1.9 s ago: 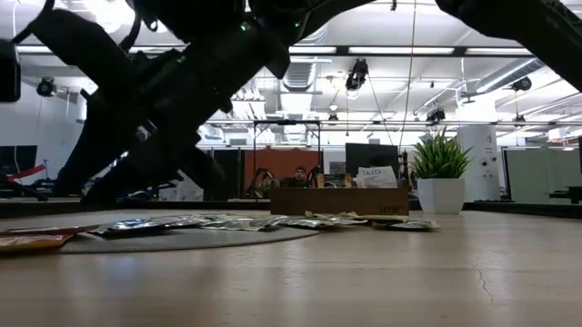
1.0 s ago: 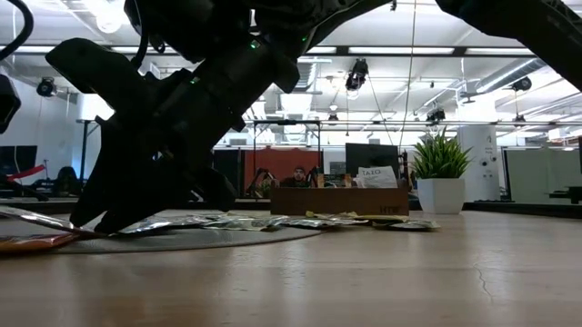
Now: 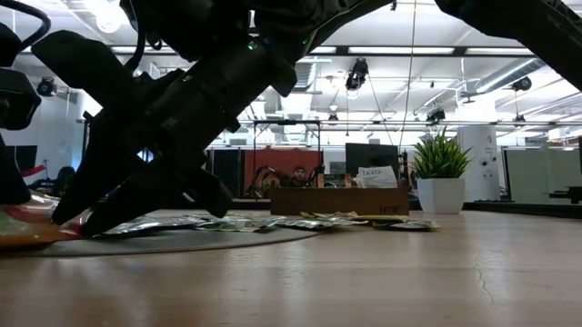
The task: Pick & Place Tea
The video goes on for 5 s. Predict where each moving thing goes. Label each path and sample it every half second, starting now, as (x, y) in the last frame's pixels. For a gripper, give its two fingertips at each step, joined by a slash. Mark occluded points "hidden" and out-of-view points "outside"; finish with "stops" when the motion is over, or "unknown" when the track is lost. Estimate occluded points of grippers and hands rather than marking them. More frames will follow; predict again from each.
orange Tazo tea packet: (38, 216) (51, 118) (77, 73) (112, 64) (138, 48) (152, 23) (160, 1) hidden hidden hidden hidden
robot's left gripper: (18, 204)/(22, 198) (41, 110)/(41, 109) (104, 67)/(104, 67) (138, 45)/(138, 45) (138, 42)/(137, 34) outside outside outside (175, 11)/outside outside (274, 5)/outside
robot's right gripper: (57, 214)/(80, 226) (138, 70)/(150, 81) (138, 24)/(147, 38) (139, 28)/(150, 44) (157, 49)/(157, 49) (142, 39)/(142, 39) outside outside outside outside outside

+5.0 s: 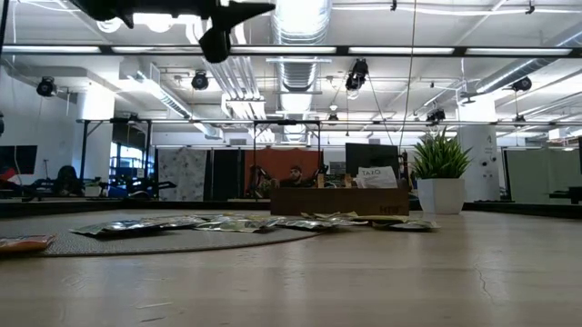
orange Tazo tea packet: hidden hidden (303, 24) (303, 24) (302, 24) (303, 35) (306, 52) (307, 68) (306, 78) (306, 86) (315, 102)
robot's left gripper: (274, 5)/outside (268, 24)/(267, 12) (268, 25)/(266, 13) (283, 31)/(281, 20) (296, 31)/(294, 20) (297, 33)/(297, 33) (298, 70)/(298, 70) (298, 79)/(298, 79) (297, 86)/(297, 86) (296, 92)/(296, 92) (291, 103)/(294, 99)
robot's right gripper: outside (311, 19)/(311, 19) (306, 25)/(306, 26) (306, 24)/(306, 24) (306, 26)/(306, 27) (305, 29)/(306, 31) (325, 48)/(333, 57) (319, 61)/(321, 65) (307, 71)/(308, 74) (306, 76)/(306, 77) (315, 88)/(315, 88)

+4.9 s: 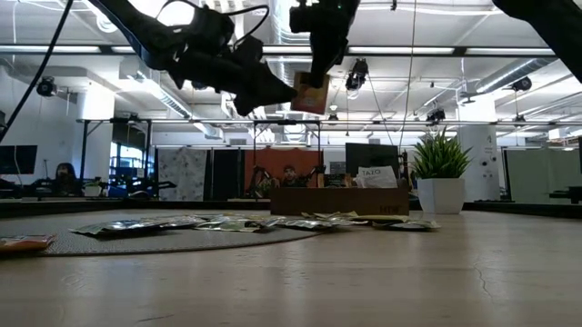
orange Tazo tea packet: (310, 94) (336, 138) (336, 164) (338, 181) (339, 189) stops
robot's left gripper: (294, 98)/(295, 94) (278, 119)/(282, 112) (257, 127)/(263, 120) (258, 127)/(263, 120) (257, 127)/(262, 120) (246, 141)/(252, 135) (198, 165)/(202, 161) (180, 160)/(183, 151) (148, 148)/(152, 132) (7, 142)/(23, 113) outside
robot's right gripper: (312, 85)/(312, 85) (335, 129)/(335, 129) (337, 163)/(337, 163) (334, 174)/(334, 174) (335, 179)/(335, 179) (327, 159)/(327, 159) (314, 136)/(315, 138) (305, 134)/(306, 137) (304, 127)/(304, 131) (221, 48)/(224, 60) (163, 100)/(174, 113)

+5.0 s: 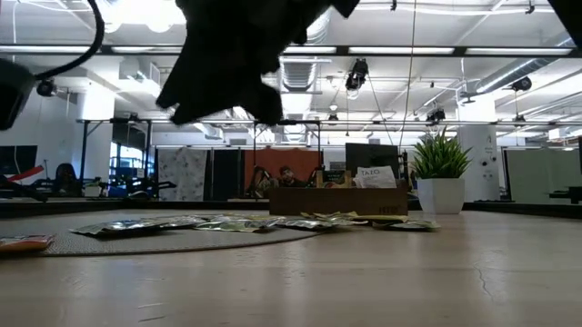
orange Tazo tea packet: (14, 243) (25, 243) (103, 225) (132, 233) (102, 236) (84, 237) (69, 237) (62, 232) (94, 185) (181, 110) (279, 90)
orange Tazo tea packet: (167, 222) (167, 222) (196, 219) (202, 219) stops
round gray placemat: (153, 232) (153, 232) (169, 226) stops
green foil tea packet: (119, 228) (119, 228) (162, 223) (171, 223) hidden hidden hidden hidden hidden (171, 223) (171, 223)
robot's left gripper: outside outside (79, 210)/(94, 188) (118, 194)/(132, 178) (97, 203)/(110, 187) outside/(12, 189) (12, 234)/(33, 214) (35, 228)/(55, 204) (73, 186)/(73, 185) (169, 71)/(169, 71) (266, 82)/(266, 82)
robot's right gripper: (163, 100)/(174, 113) (154, 143)/(164, 152) (147, 137)/(158, 148) (147, 205)/(159, 213) (127, 230)/(141, 239) (121, 236)/(136, 244) (117, 234)/(133, 243) (113, 231)/(128, 240) (108, 223)/(123, 232) (230, 90)/(237, 95) (398, 87)/(400, 87)

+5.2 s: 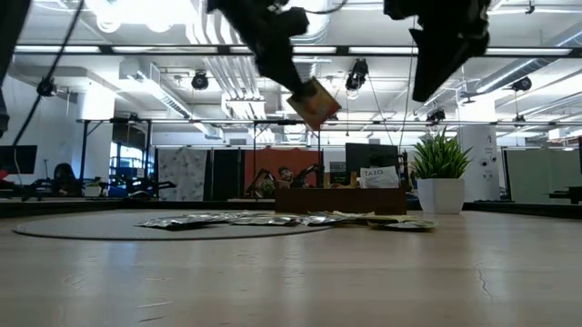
orange Tazo tea packet: (314, 104) (336, 152) (331, 168) (328, 179) (329, 185) (332, 186) stops
robot's left gripper: (299, 94)/(299, 94) (325, 140)/(325, 140) (319, 155)/(319, 155) (315, 171)/(315, 171) (327, 166)/(327, 166) (324, 168)/(324, 169) (330, 159)/(330, 162) (323, 124)/(324, 125) (265, 133)/(265, 131) (200, 162)/(202, 159) (189, 189)/(191, 186)
robot's right gripper: (418, 100)/(420, 101) (429, 114)/(433, 114) (431, 114)/(435, 115) (433, 116)/(438, 116) (434, 118)/(438, 118) (434, 119)/(438, 119) (434, 119)/(438, 120) (444, 131)/(448, 131) (420, 165)/(422, 166) (346, 131)/(354, 140) (288, 146)/(300, 164)

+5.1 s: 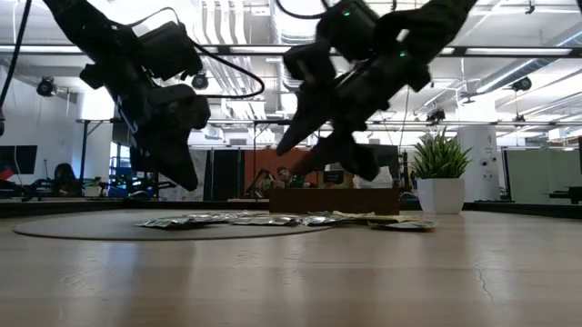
orange Tazo tea packet: (202, 219) (209, 217) (216, 214) (222, 206) (229, 197) (238, 187) (260, 167) (281, 147) (299, 146) (293, 138) (289, 136)
round gray placemat: (173, 225) (176, 226) (179, 226) (182, 227) (186, 229) stops
green foil tea packet: (171, 223) (173, 222) (175, 222) (183, 223) (192, 225) (199, 226) stops
robot's left gripper: (192, 188)/(194, 185) (185, 213)/(187, 211) (179, 235)/(181, 232) (188, 231)/(191, 228) (195, 225)/(197, 221) (210, 212)/(212, 207) (221, 195)/(223, 191) (230, 177)/(232, 172) (248, 139)/(249, 134) (263, 126)/(264, 118) (267, 136)/(268, 128)
robot's right gripper: (276, 154)/(288, 171) (229, 183)/(243, 197) (237, 192)/(255, 204) (229, 204)/(248, 218) (232, 203)/(241, 209) (225, 159)/(225, 159) (240, 159)/(240, 159) (272, 124)/(272, 124) (290, 123)/(290, 124) (283, 113)/(283, 113) (274, 107)/(274, 107)

